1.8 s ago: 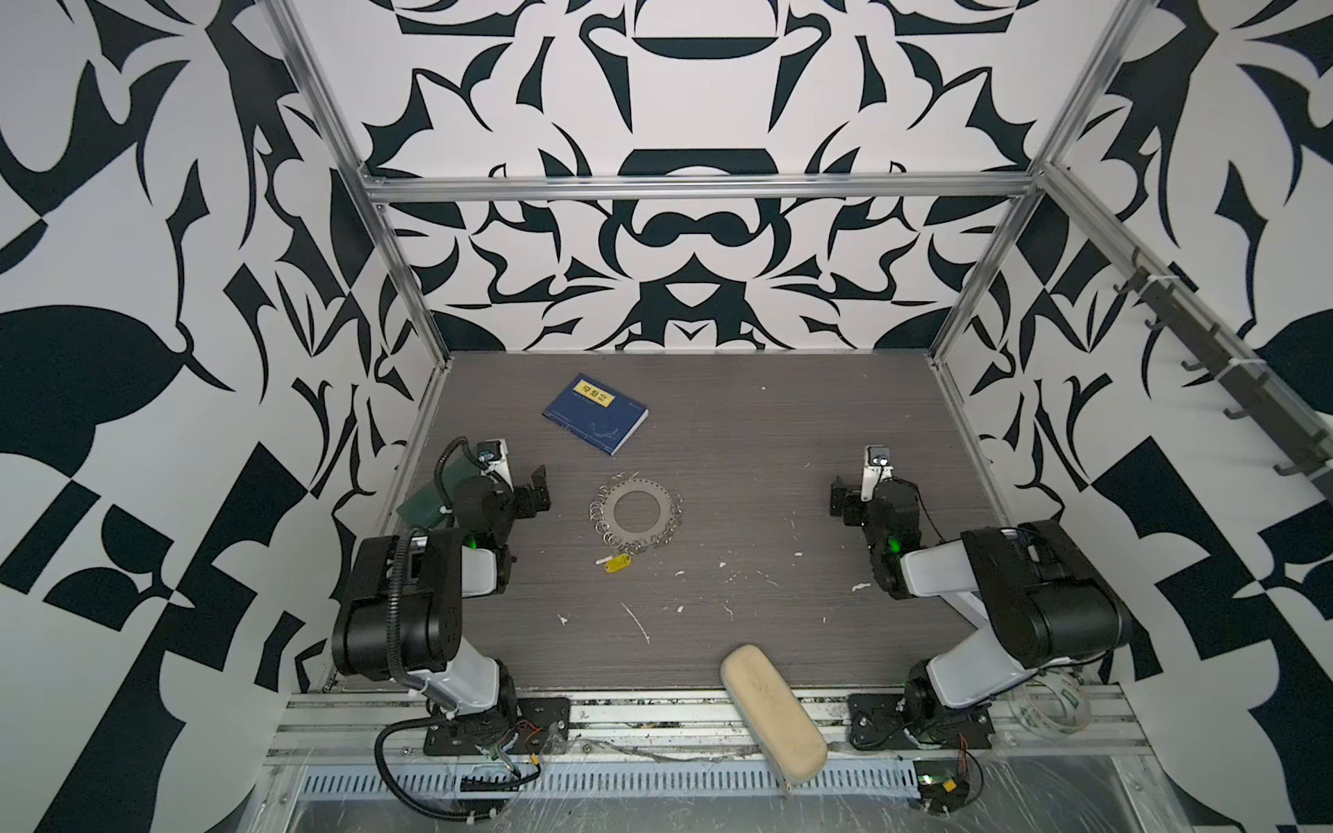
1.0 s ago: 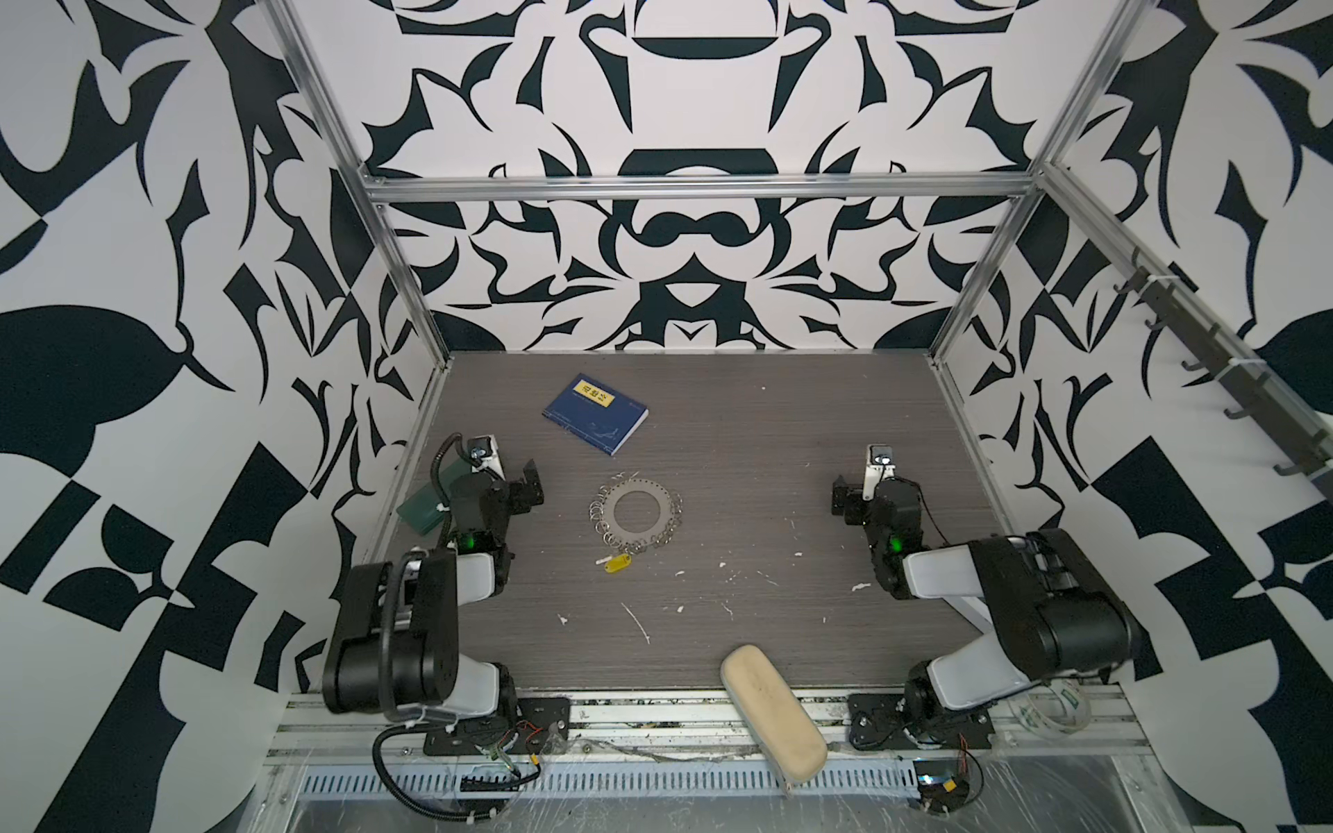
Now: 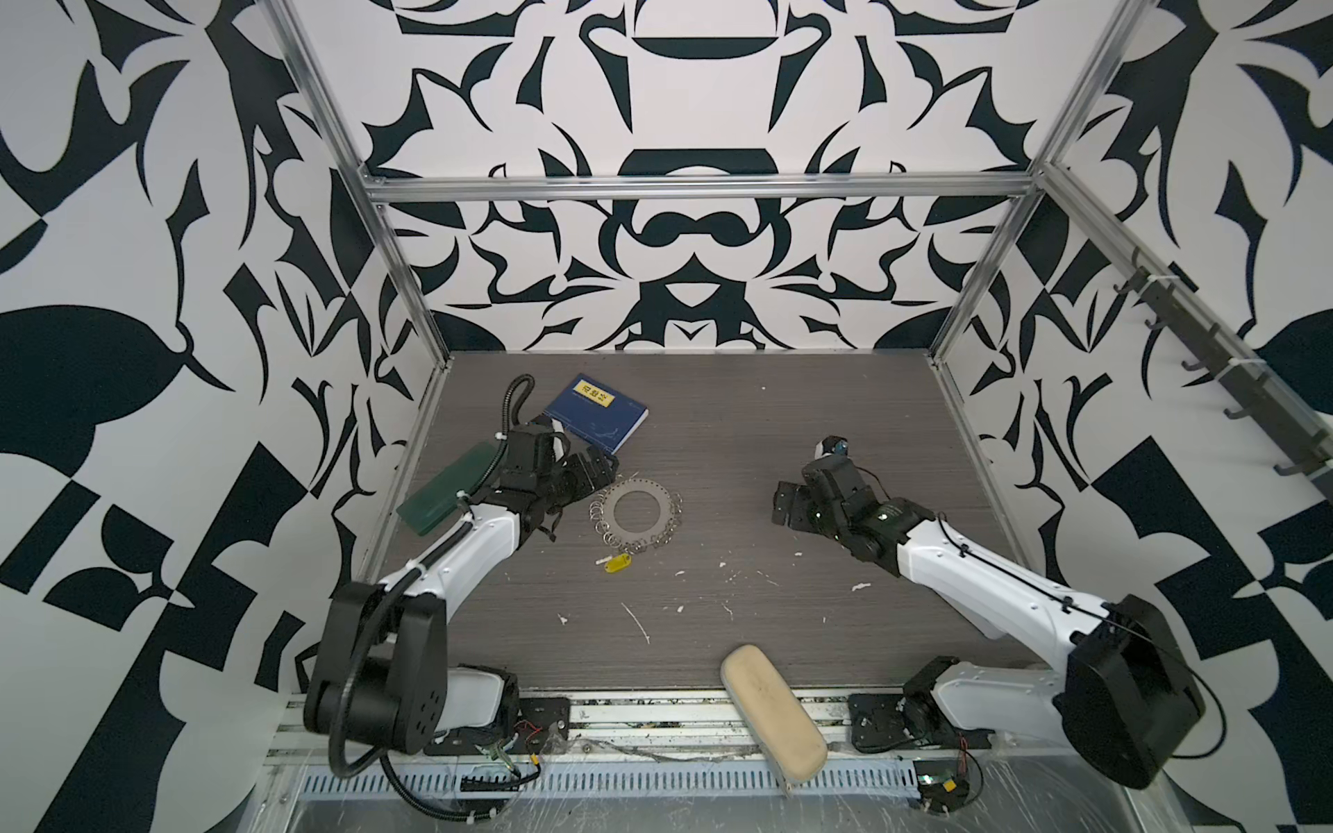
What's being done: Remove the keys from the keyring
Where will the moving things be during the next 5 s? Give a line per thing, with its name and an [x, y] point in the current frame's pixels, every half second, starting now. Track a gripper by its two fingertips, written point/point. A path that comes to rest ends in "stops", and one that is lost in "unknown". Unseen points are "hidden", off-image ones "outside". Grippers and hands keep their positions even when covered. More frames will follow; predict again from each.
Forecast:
large metal keyring disc: [635, 510] [645, 514] [685, 527] [701, 533] stops
yellow-headed key: [614, 562] [616, 561] [642, 560] [652, 560] [652, 560] [652, 560] [652, 561] [651, 564] [650, 564] [653, 564] [660, 560]
robot's left gripper: [577, 483]/[616, 461] [594, 494]/[630, 471] [669, 491]/[701, 474] [664, 468]/[701, 456] [587, 530]/[628, 514] [560, 544]/[596, 520] stops
robot's right gripper: [778, 498]/[829, 508] [762, 497]/[812, 505] [768, 497]/[820, 503] [766, 516]/[809, 517] [705, 517]/[722, 514] [655, 547]/[666, 544] [656, 549]/[664, 546] [653, 548]/[662, 545] [655, 546]/[666, 542] [659, 545]/[664, 543] [659, 533]/[660, 533]

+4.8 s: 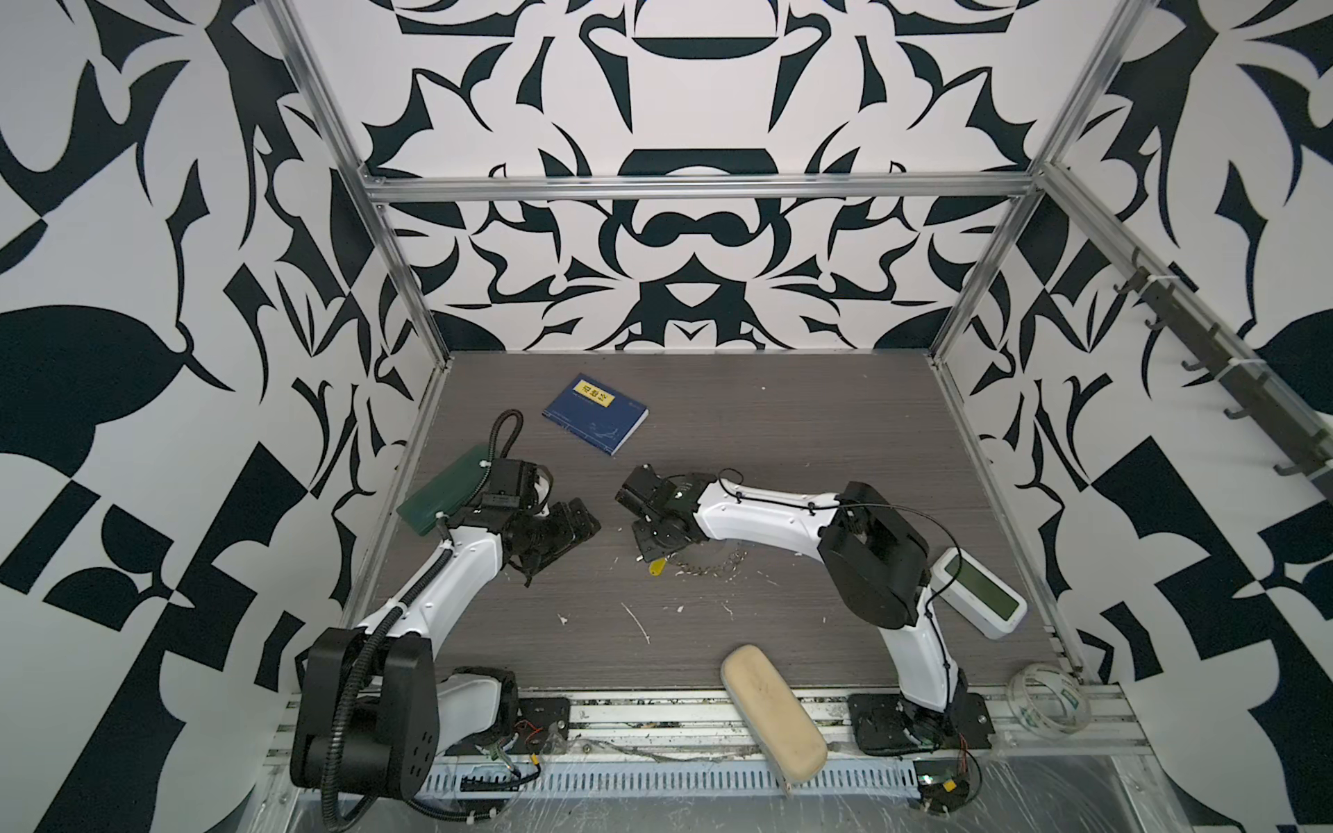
large metal keyring disc: [702, 535] [692, 508] [678, 473] [708, 467] [763, 460] [819, 468] [840, 463] [846, 454] [810, 439] [788, 428] [776, 419]
yellow-headed key: [656, 564] [654, 515] [660, 456] [705, 441] [759, 439] [812, 441] [840, 425] [843, 415] [816, 402] [796, 390] [783, 380]
robot's left gripper: [561, 551]/[599, 526] [566, 498]/[603, 491] [591, 455]/[619, 465] [623, 445]/[651, 456] [659, 444]/[686, 456] [699, 439]/[723, 455] [752, 450]/[775, 472] [799, 454]/[816, 477] [810, 445]/[820, 467] [791, 443]/[801, 468] [787, 429]/[802, 469]
robot's right gripper: [659, 540]/[659, 540] [662, 482]/[662, 482] [676, 448]/[677, 448] [719, 434]/[719, 434] [792, 418]/[792, 418] [850, 443]/[850, 444] [865, 436]/[865, 436] [864, 423]/[864, 423] [836, 411]/[836, 412] [826, 394]/[826, 394] [811, 379]/[811, 380]

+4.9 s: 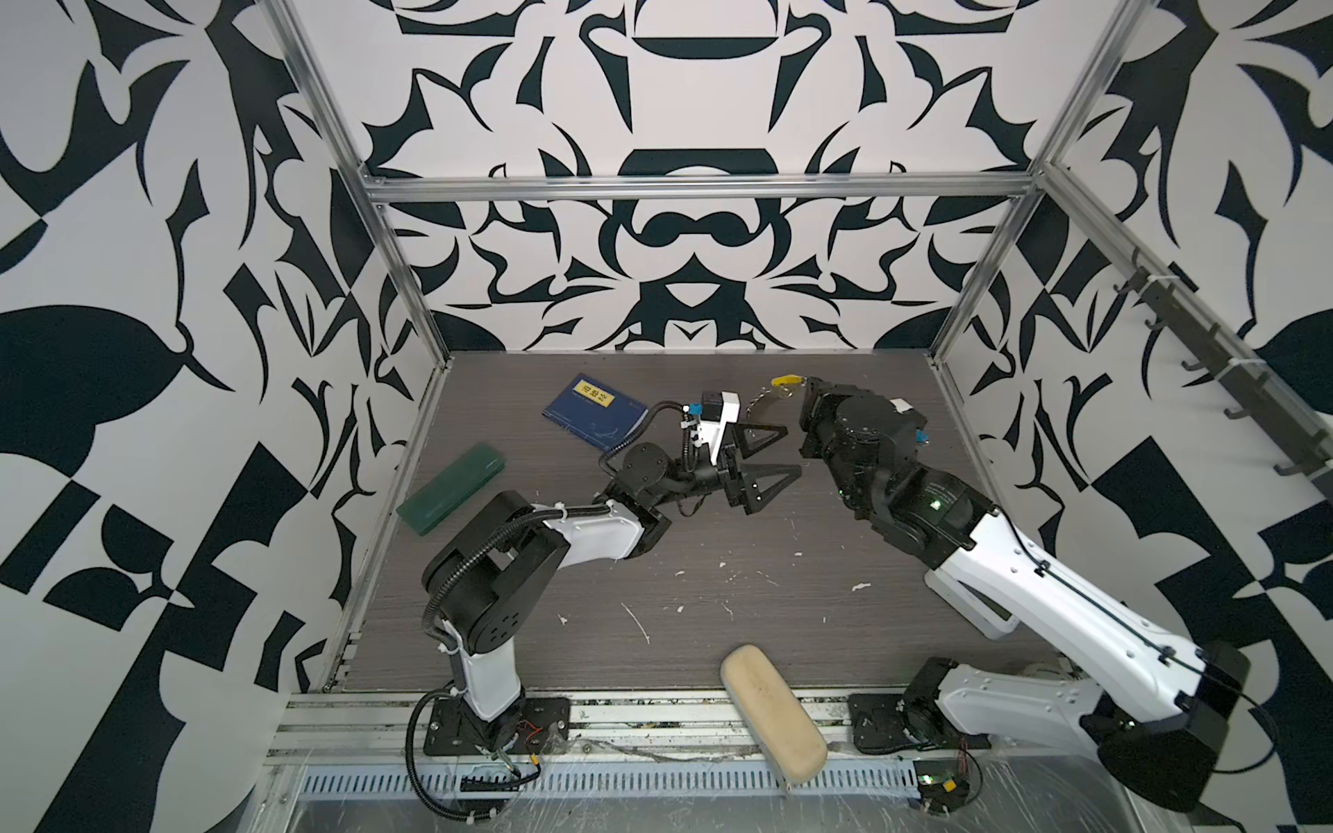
large metal keyring disc: [779, 421] [760, 411] [750, 406] [751, 404] [754, 404] [759, 418] [762, 460] [762, 514] stops
yellow-headed key: [785, 381] [772, 375] [760, 368] [754, 366] [755, 362] hidden [771, 454] [775, 502] stops
robot's left gripper: [787, 430]/[801, 469] [786, 421]/[808, 466] [793, 404]/[817, 450] [801, 400]/[822, 446] [809, 410]/[827, 447] [814, 420]/[825, 457] [811, 429]/[820, 466] [761, 416]/[777, 444] [725, 445]/[759, 459] [698, 468]/[737, 477] [686, 475]/[726, 483]
robot's right gripper: [813, 380]/[813, 380] [791, 374]/[791, 374] [783, 367]/[783, 367] [773, 366]/[772, 367] [773, 362]/[772, 363] [779, 354]/[773, 363] [785, 348]/[773, 366] [831, 356]/[819, 372] [840, 443]/[836, 460] [790, 490]/[801, 514] [781, 509]/[806, 529]

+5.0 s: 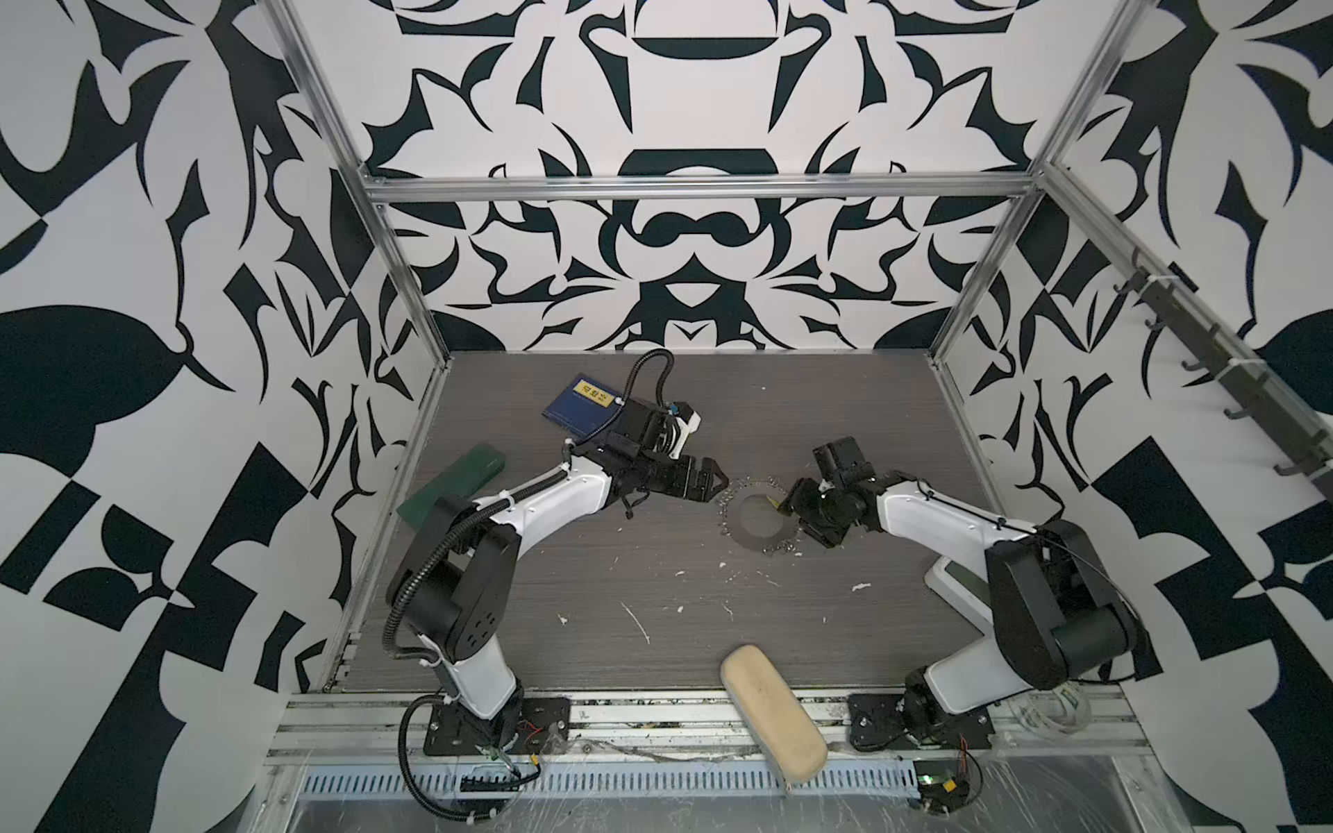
large metal keyring disc: [760, 514] [758, 514] [736, 511] [733, 510] [733, 510] [734, 513] [737, 525] [742, 536] [770, 516] [768, 485] [768, 451]
yellow-headed key: [779, 504] [773, 504] [749, 497] [746, 500] [746, 500] [746, 502] [749, 512] [752, 519] [759, 502] [768, 469] [766, 445]
robot's left gripper: [686, 475]/[726, 483] [685, 478]/[725, 485] [676, 474]/[717, 481] [700, 494]/[741, 508] [697, 496]/[738, 510] [693, 495]/[734, 509] [692, 498]/[732, 511] [692, 497]/[732, 510] [698, 487]/[737, 504] [705, 455]/[742, 481] [712, 437]/[749, 458]
robot's right gripper: [781, 509]/[806, 529] [791, 526]/[805, 532] [745, 534]/[761, 541] [775, 502]/[791, 506] [759, 496]/[775, 494] [753, 499]/[767, 498] [758, 506]/[767, 504] [764, 510]/[765, 510] [767, 483]/[767, 483] [773, 452]/[773, 452] [784, 434]/[784, 434]

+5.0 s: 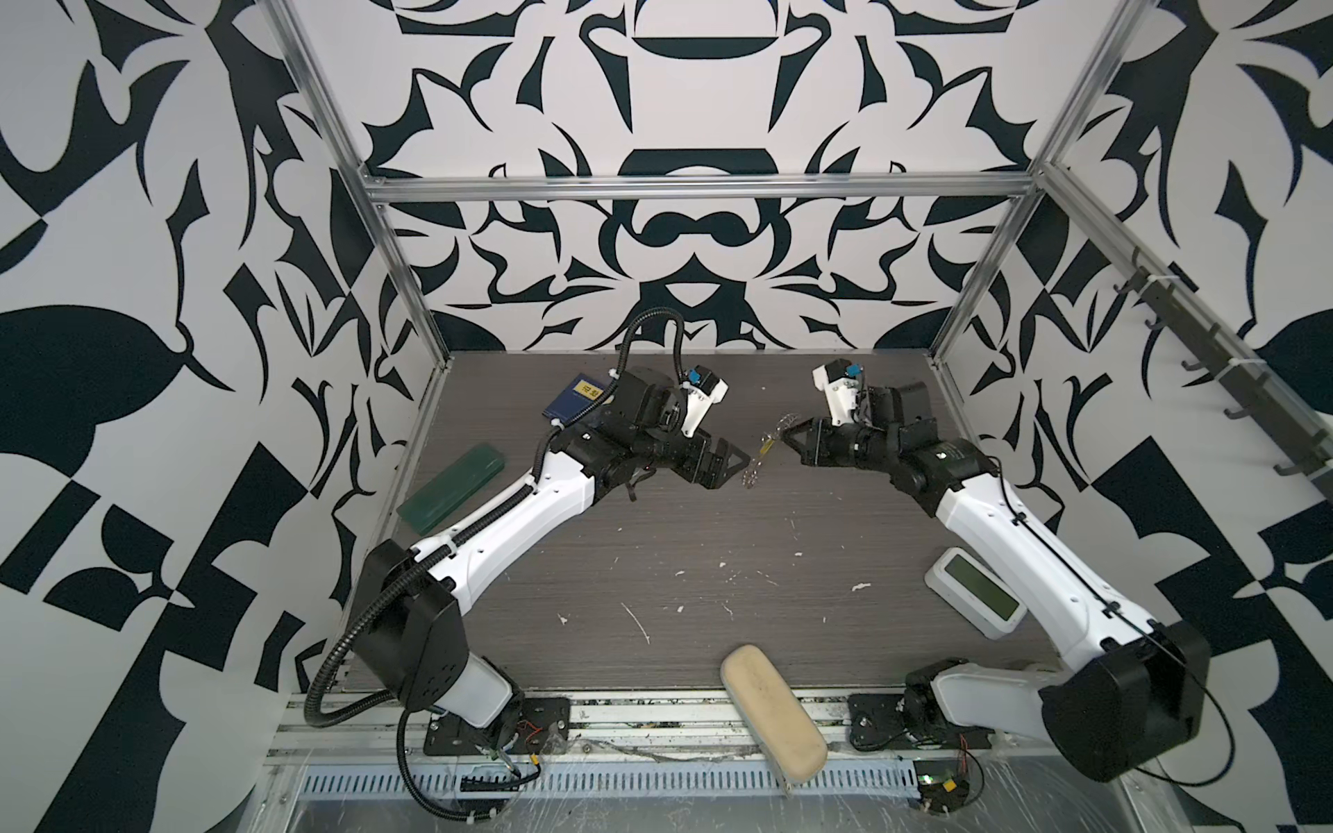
large metal keyring disc: [766, 452] [783, 441] [788, 443] [791, 440] [788, 438] [779, 434] [779, 439] [779, 444] [764, 462] [729, 508] [698, 544]
yellow-headed key: [764, 446] [789, 431] [793, 431] [796, 427] [794, 425] [786, 423] [783, 425] [783, 425] [771, 452] hidden hidden
robot's left gripper: [711, 439]/[747, 460] [725, 433]/[761, 460] [743, 412]/[765, 434] [764, 398]/[787, 404] [766, 403]/[790, 404] [769, 402]/[794, 401] [779, 404]/[788, 403] [781, 400]/[781, 400] [768, 428]/[769, 428] [715, 492]/[715, 493] [698, 517]/[697, 518]
robot's right gripper: [783, 435]/[783, 435] [803, 422]/[803, 422] [807, 418]/[807, 418] [809, 409]/[809, 410] [807, 409]/[807, 409] [797, 409]/[797, 409] [793, 408]/[793, 408] [794, 410]/[794, 410] [792, 406]/[811, 408] [794, 440]/[813, 433] [749, 502]/[765, 478]

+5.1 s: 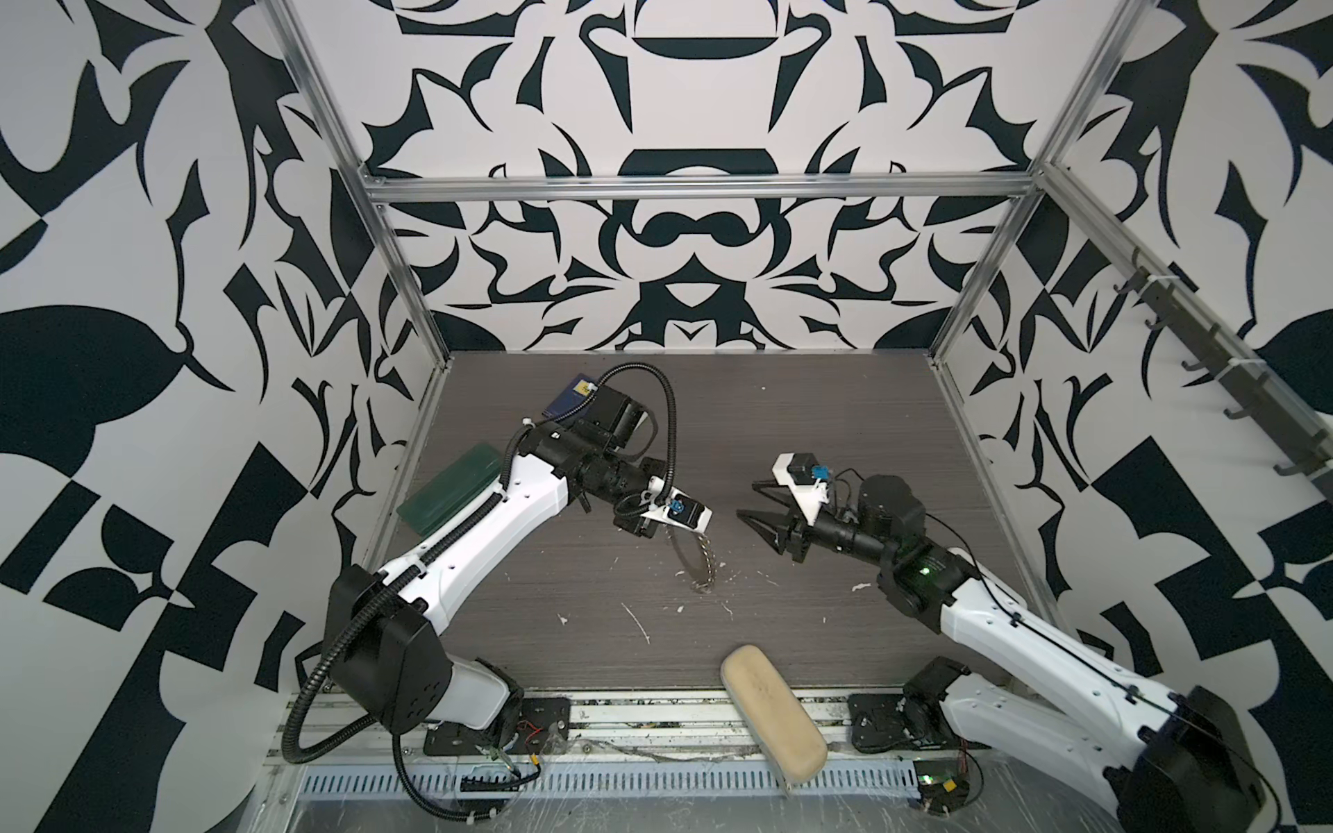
yellow-headed key: hidden hidden hidden hidden [687, 552] [696, 543] [704, 541] [702, 540] [703, 540] [701, 533] [698, 526]
robot's right gripper: [738, 512]/[753, 486] [705, 538]/[717, 509] [688, 546]/[701, 516] [695, 527]/[704, 509] [688, 527]/[694, 513] [694, 525]/[694, 525] [699, 525]/[699, 525] [694, 518]/[694, 517] [694, 515]/[694, 514] [701, 520]/[721, 483] [684, 523]/[704, 486]

